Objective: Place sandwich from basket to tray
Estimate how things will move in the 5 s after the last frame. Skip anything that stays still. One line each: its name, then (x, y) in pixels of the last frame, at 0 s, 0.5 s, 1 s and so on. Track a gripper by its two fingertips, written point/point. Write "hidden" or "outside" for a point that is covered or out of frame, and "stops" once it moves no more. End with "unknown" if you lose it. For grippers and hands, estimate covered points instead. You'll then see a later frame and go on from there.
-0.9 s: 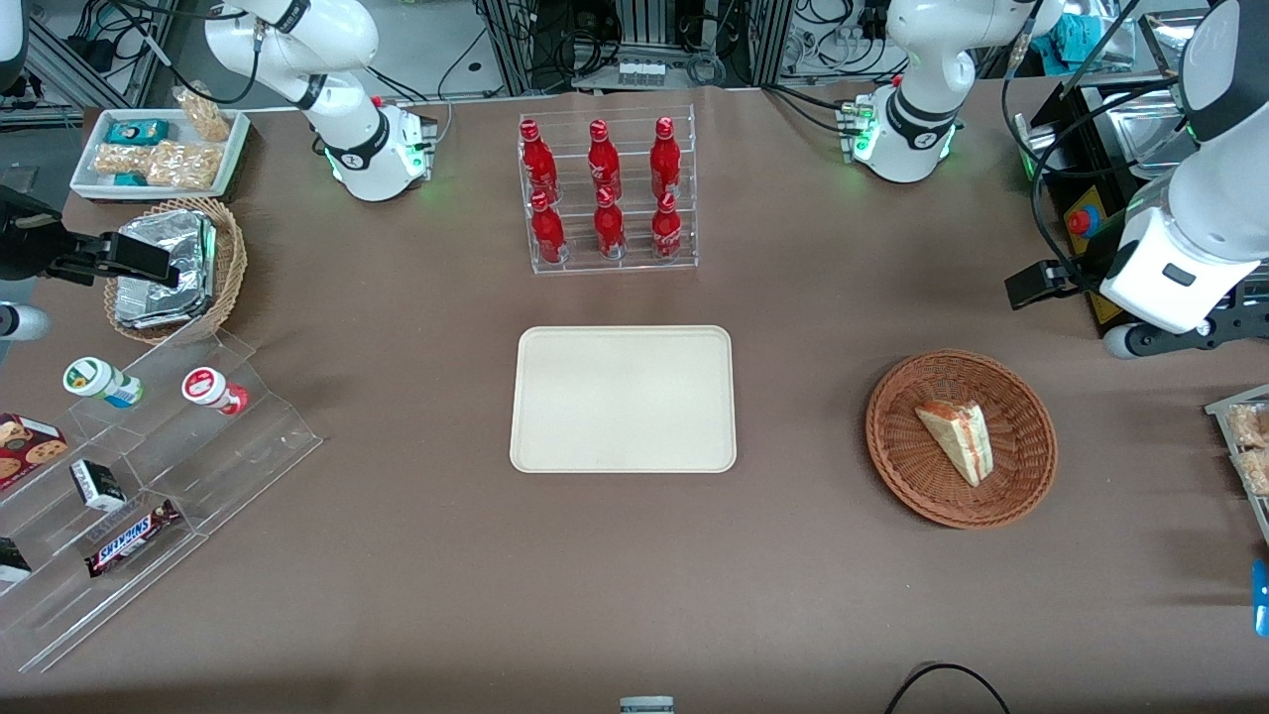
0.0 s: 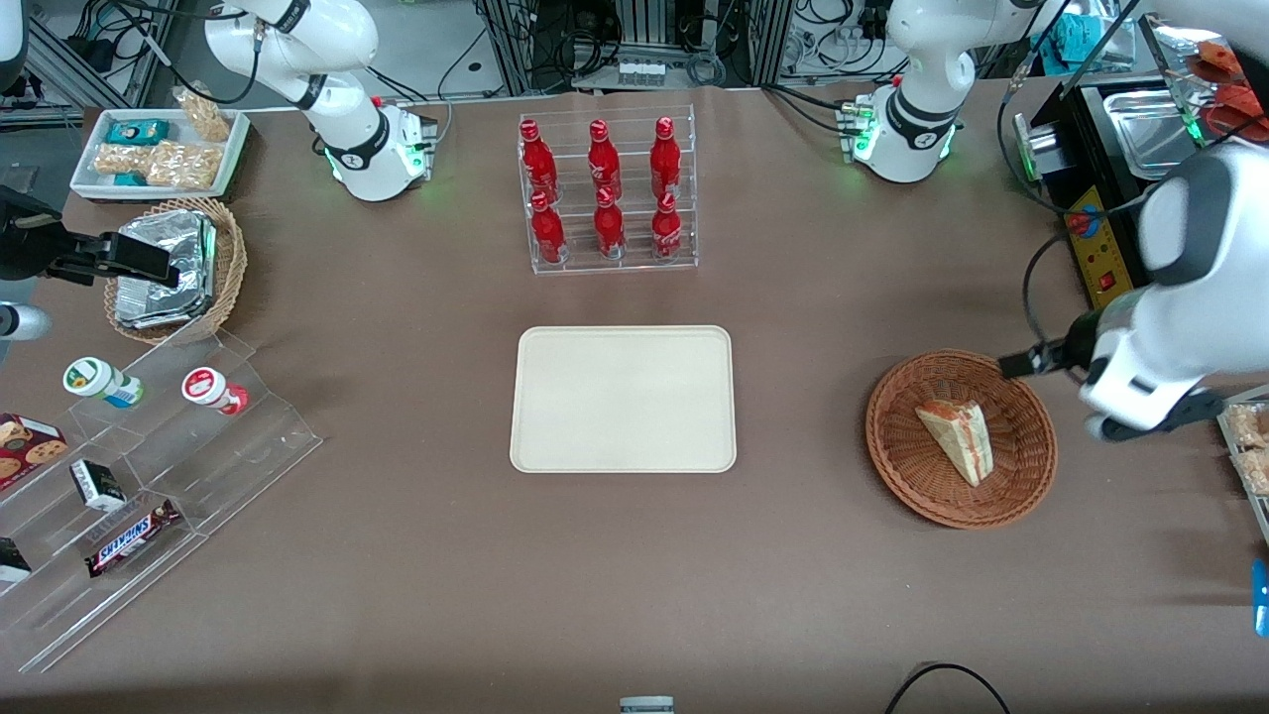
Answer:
triangular sandwich: (960, 438) (960, 438) (960, 438) (960, 438) (960, 440) (954, 432) (807, 413) (683, 399) (638, 393) stops
gripper: (1006, 365)/(1072, 346) (968, 405)/(1023, 387) (961, 425)/(1008, 399) (945, 428)/(989, 403) (944, 423)/(971, 407) (954, 417)/(967, 410) (809, 379)/(818, 377) (674, 363)/(683, 362) (635, 365)/(647, 365) (628, 385)/(677, 380) (782, 393)/(846, 377)

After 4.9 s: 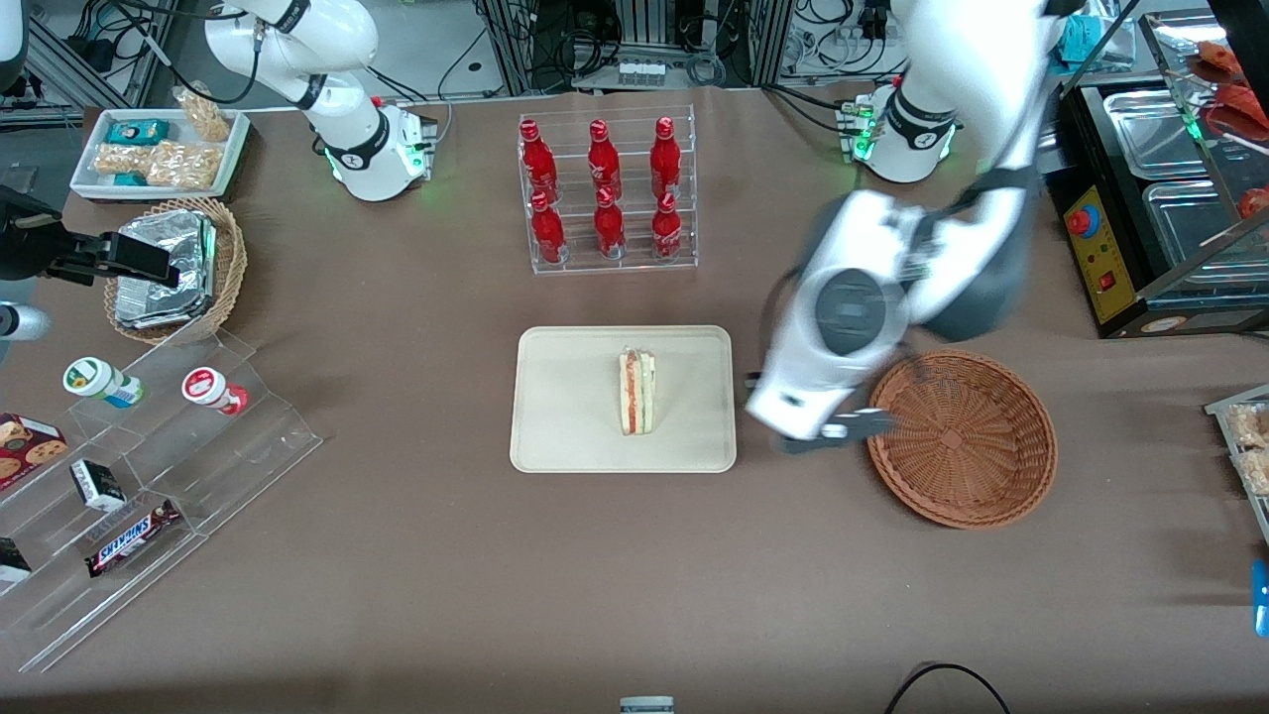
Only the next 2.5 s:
gripper: (762, 395)/(825, 379) (964, 358)/(1035, 336) (1080, 317)/(1155, 297) (1031, 317)/(1110, 306) (1037, 289)/(1118, 284) (1022, 243)/(1104, 235)

